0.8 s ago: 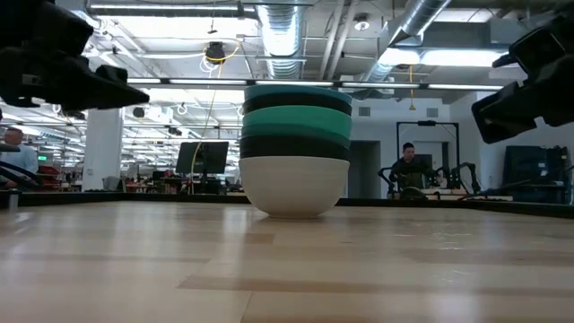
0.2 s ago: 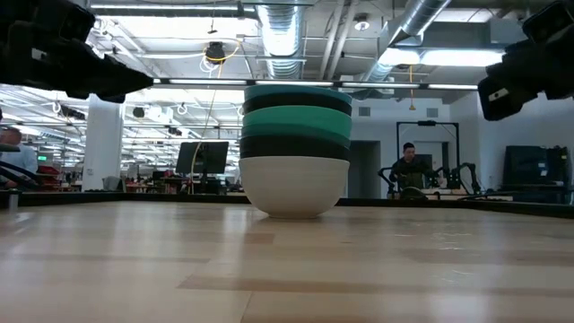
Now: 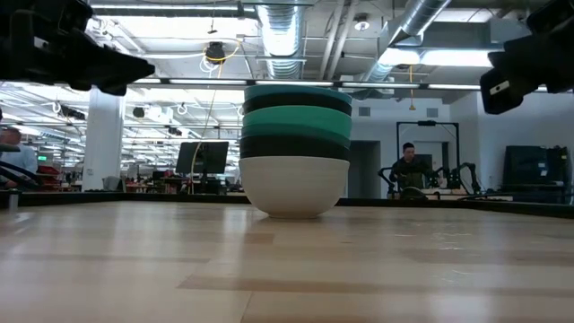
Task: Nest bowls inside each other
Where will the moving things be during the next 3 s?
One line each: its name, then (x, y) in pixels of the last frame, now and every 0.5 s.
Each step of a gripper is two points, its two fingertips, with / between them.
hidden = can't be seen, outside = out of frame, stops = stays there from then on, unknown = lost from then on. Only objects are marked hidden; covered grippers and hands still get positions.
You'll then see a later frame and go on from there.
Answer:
robot's left gripper: (154, 71)/(148, 68) (155, 36)/(150, 30) (156, 59)/(150, 55) (146, 104)/(139, 102) (145, 78)/(139, 75) (144, 68)/(137, 64) (144, 68)/(137, 64)

